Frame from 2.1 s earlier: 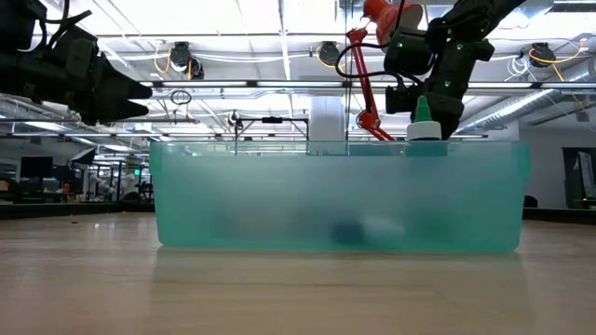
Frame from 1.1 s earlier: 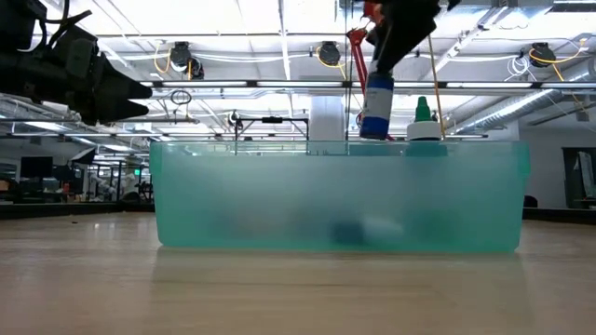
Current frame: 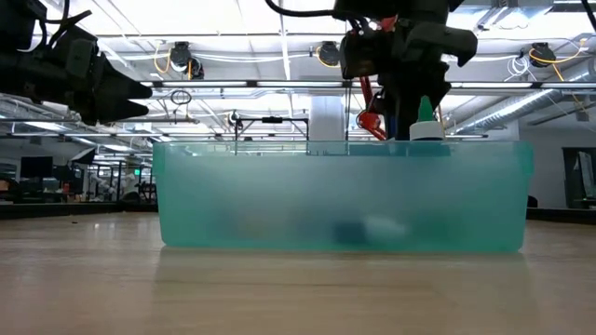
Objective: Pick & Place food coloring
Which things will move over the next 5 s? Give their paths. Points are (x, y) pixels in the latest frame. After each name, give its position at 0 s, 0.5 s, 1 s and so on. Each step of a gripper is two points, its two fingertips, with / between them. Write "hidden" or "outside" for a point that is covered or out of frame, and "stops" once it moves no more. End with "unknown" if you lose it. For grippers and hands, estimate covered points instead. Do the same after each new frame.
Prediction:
blue food coloring bottle: (396, 170) (402, 171) (409, 171) stops
purple food coloring bottle: hidden hidden hidden hidden hidden hidden hidden (583, 154) (395, 2) (413, 23) (406, 88)
robot's right gripper: (396, 151)/(391, 155) (381, 147)/(377, 151) (380, 159)/(375, 164) (385, 84)/(383, 104) outside outside outside outside outside outside/(428, 1) (424, 62)/(411, 78)

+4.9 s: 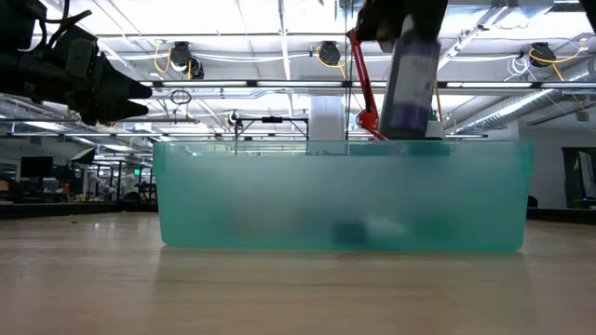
purple food coloring bottle: (413, 74) (380, 143) (381, 168) stops
robot's right gripper: (428, 40)/(417, 59) (396, 121)/(382, 129) (399, 147)/(385, 153) (392, 160)/(371, 169) (482, 37)/(472, 67) outside outside outside outside outside outside/(510, 17)

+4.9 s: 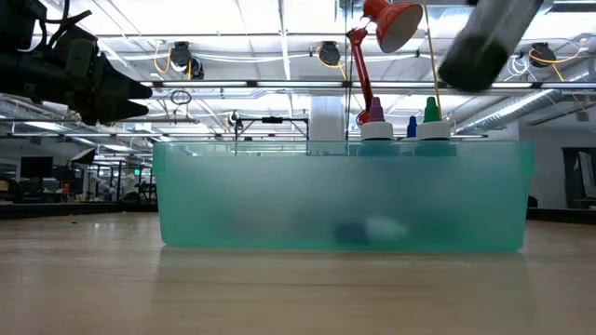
black food coloring bottle: (498, 19) (485, 118) (479, 158) (461, 166) stops
translucent teal plastic bin: (343, 195) (343, 195) (354, 195) stops
robot's right gripper: outside (498, 80)/(484, 93) (496, 132)/(482, 139) (510, 92)/(486, 115) outside outside/(467, 26) outside/(477, 14) (471, 30)/(456, 49) (463, 74)/(450, 89) (464, 102)/(451, 116) (464, 103)/(451, 117)

